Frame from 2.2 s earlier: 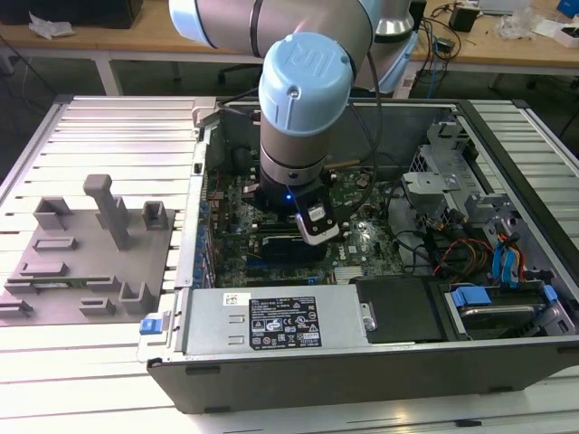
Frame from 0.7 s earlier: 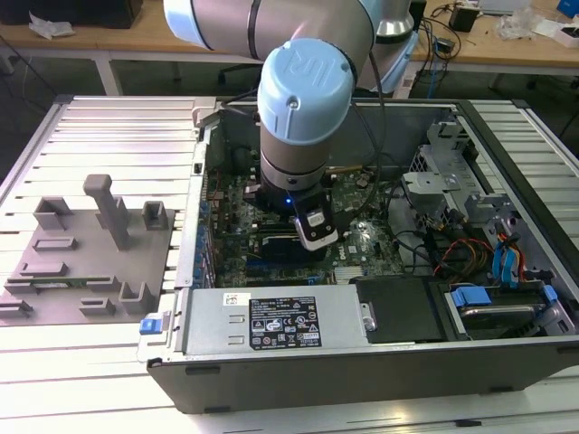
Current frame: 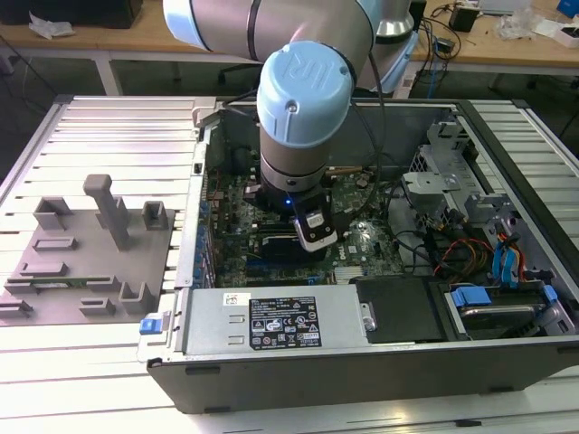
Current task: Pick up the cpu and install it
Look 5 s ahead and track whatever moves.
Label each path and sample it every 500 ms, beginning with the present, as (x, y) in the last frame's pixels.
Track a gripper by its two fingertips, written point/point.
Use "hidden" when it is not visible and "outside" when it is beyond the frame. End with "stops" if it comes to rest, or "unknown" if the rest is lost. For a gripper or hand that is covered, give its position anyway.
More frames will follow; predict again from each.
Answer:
gripper: (286, 218)/(286, 218) (287, 218)/(286, 218) (287, 218)/(287, 217) (288, 214)/(288, 214) (289, 201)/(289, 201) (291, 193)/(291, 193) (293, 202)/(293, 202) (293, 204)/(292, 204) (290, 209)/(290, 209) (283, 211)/(283, 211) (282, 212)/(282, 212)

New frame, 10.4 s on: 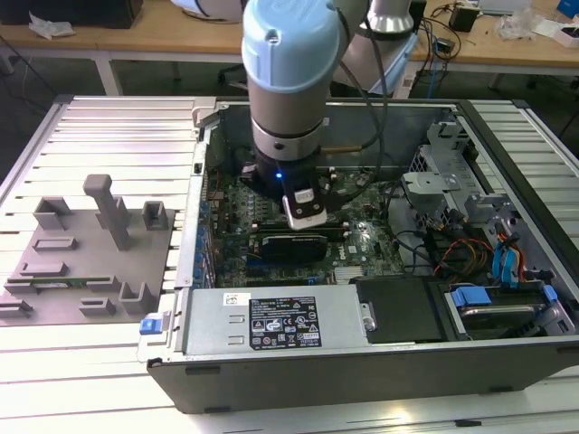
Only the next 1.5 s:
gripper: (287, 211)/(286, 210) (298, 206)/(297, 206) (299, 199)/(299, 199) (304, 200)/(304, 199)

